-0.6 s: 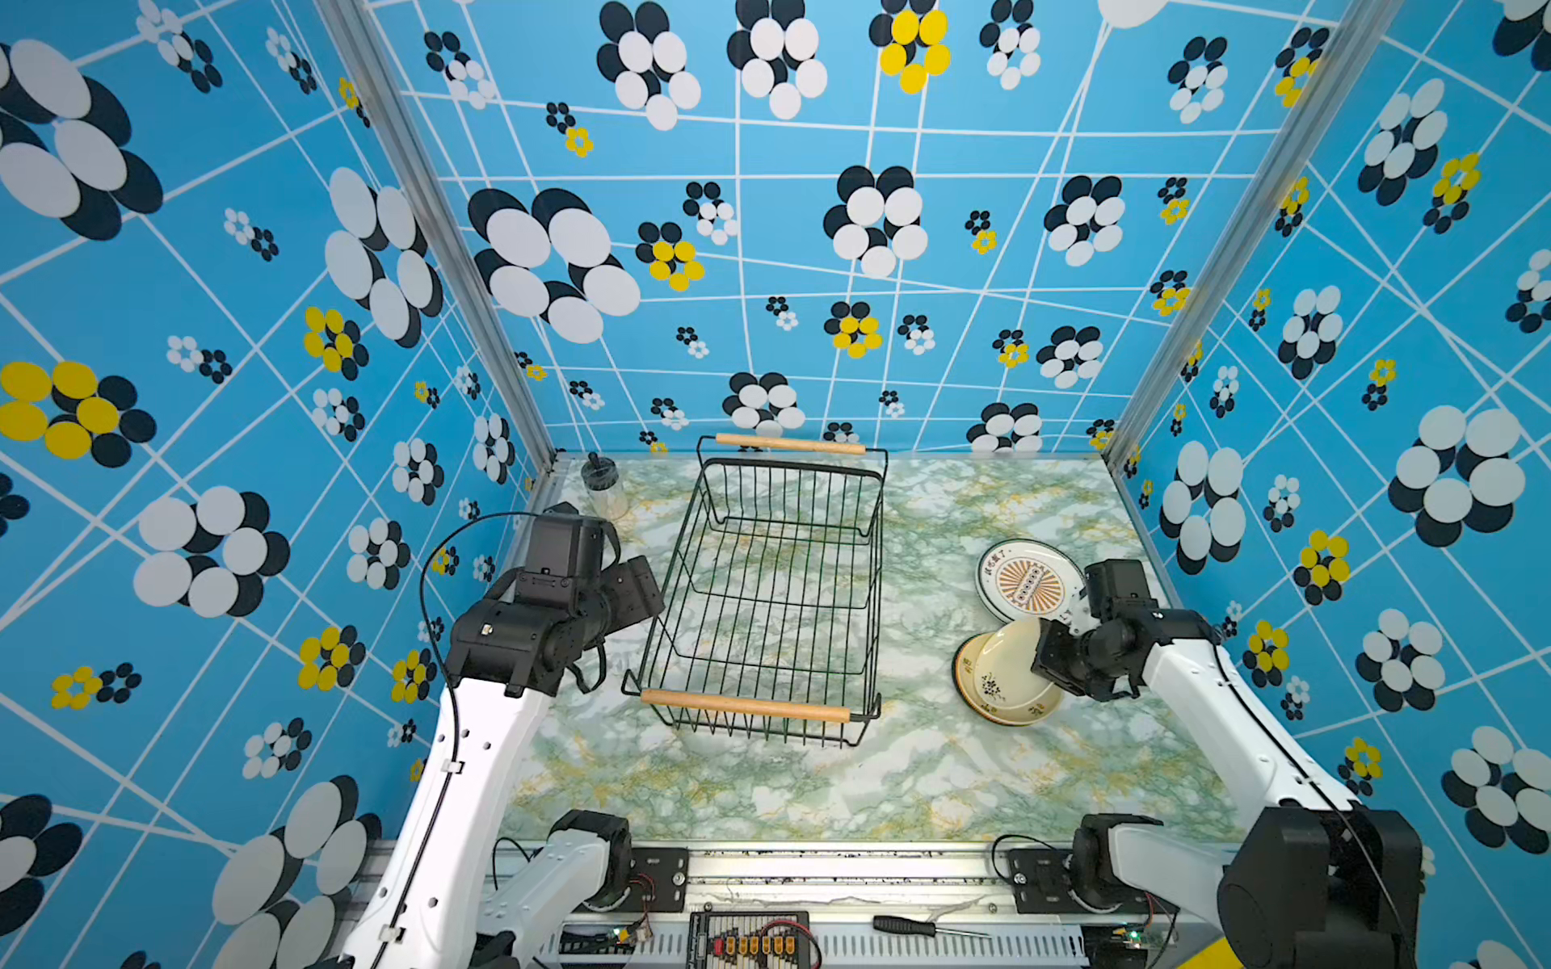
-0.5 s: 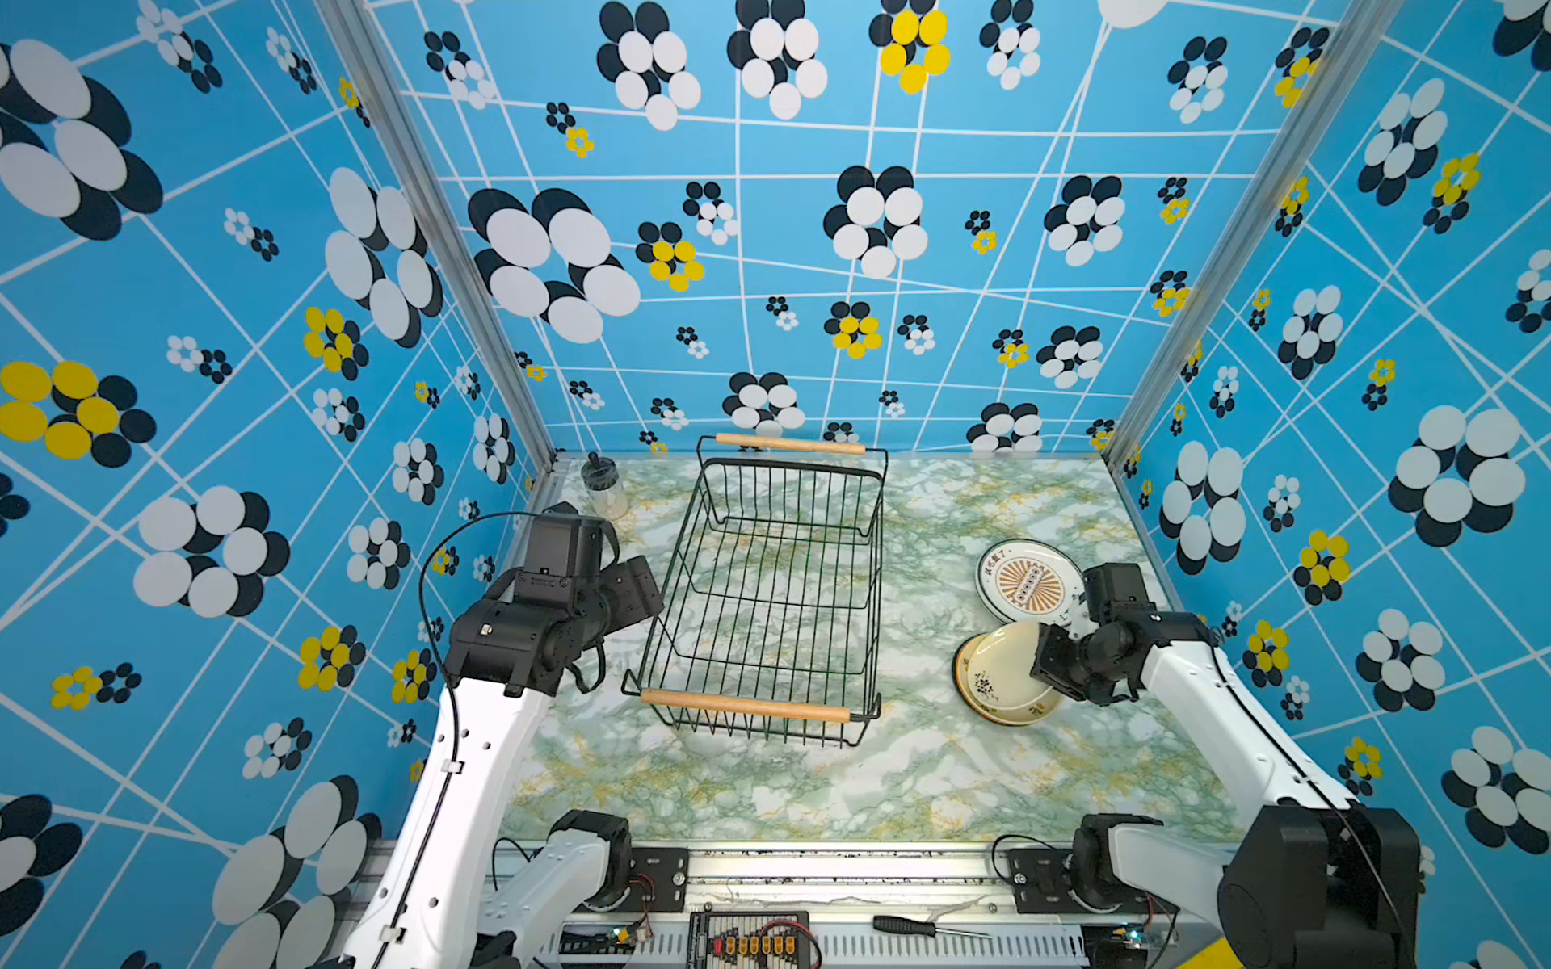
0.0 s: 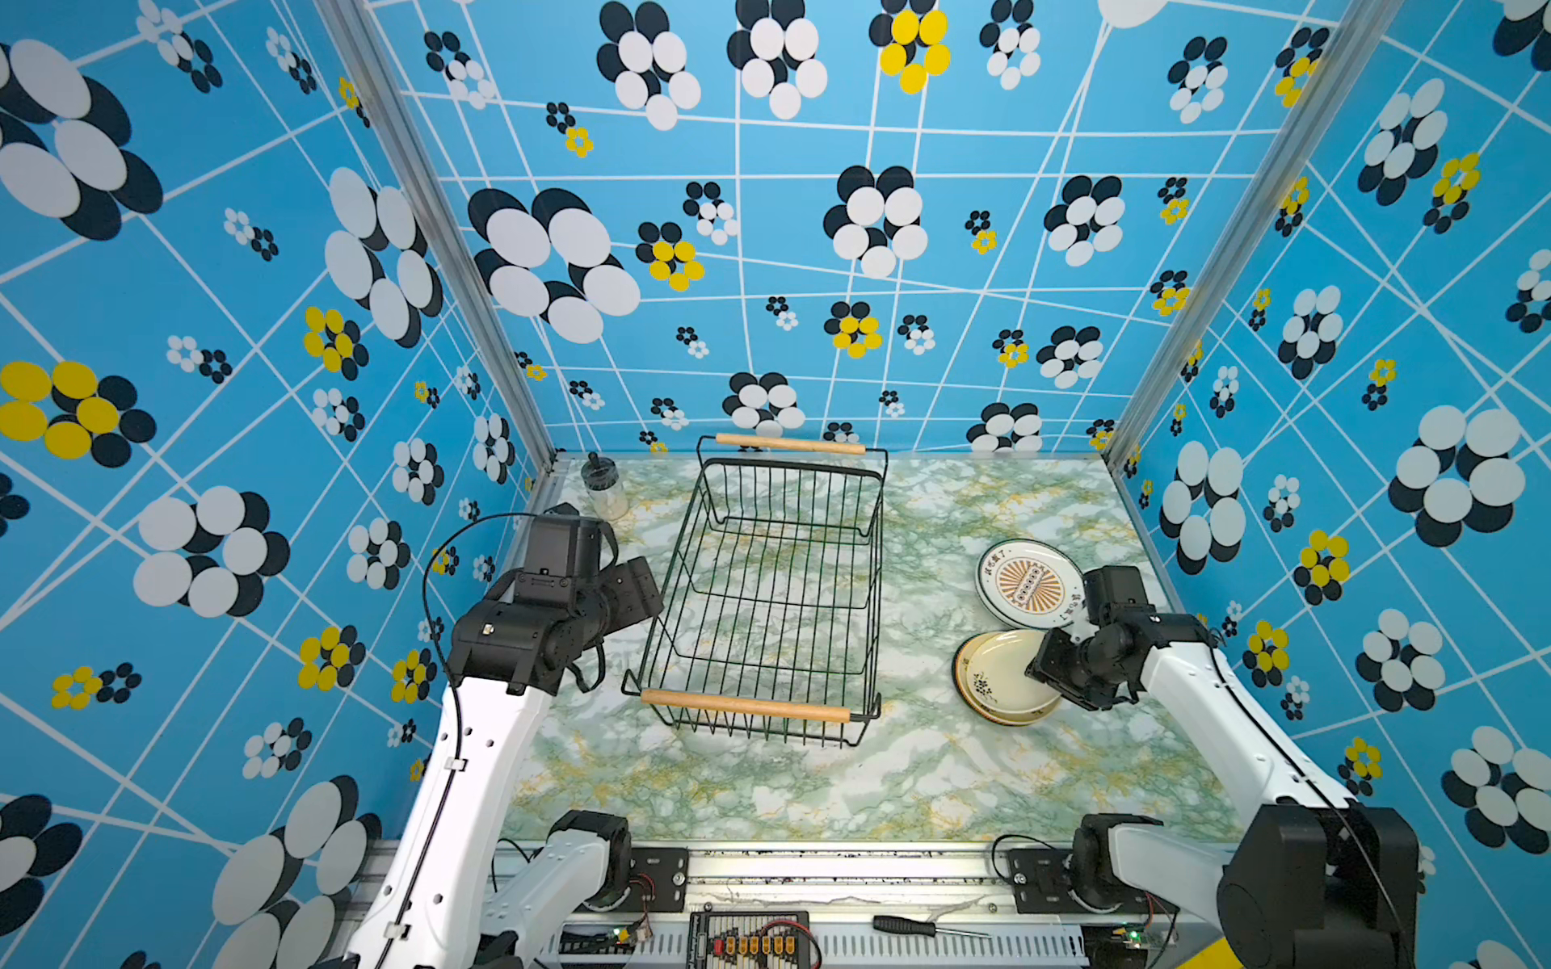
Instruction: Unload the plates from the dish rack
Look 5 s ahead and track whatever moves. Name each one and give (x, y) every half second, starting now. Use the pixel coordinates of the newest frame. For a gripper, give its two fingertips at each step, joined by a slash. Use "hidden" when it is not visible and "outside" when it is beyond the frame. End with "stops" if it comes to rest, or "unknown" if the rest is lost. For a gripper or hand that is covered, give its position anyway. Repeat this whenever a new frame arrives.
robot's left gripper: (590, 606)/(651, 583) (578, 611)/(638, 585) (566, 621)/(625, 592) (557, 627)/(615, 594) (555, 627)/(614, 595) (554, 616)/(619, 584) (537, 622)/(602, 592) (550, 636)/(613, 616) (586, 619)/(647, 608) (607, 594)/(666, 587) (615, 581)/(673, 577)
robot's right gripper: (1029, 669)/(1055, 685) (1029, 671)/(1065, 693) (1026, 673)/(1068, 698) (1015, 672)/(1061, 697) (1007, 667)/(1058, 691) (1019, 633)/(1082, 660) (1069, 596)/(1136, 627) (1098, 609)/(1166, 643) (1111, 613)/(1177, 651) (1083, 600)/(1148, 630) (1059, 590)/(1123, 610)

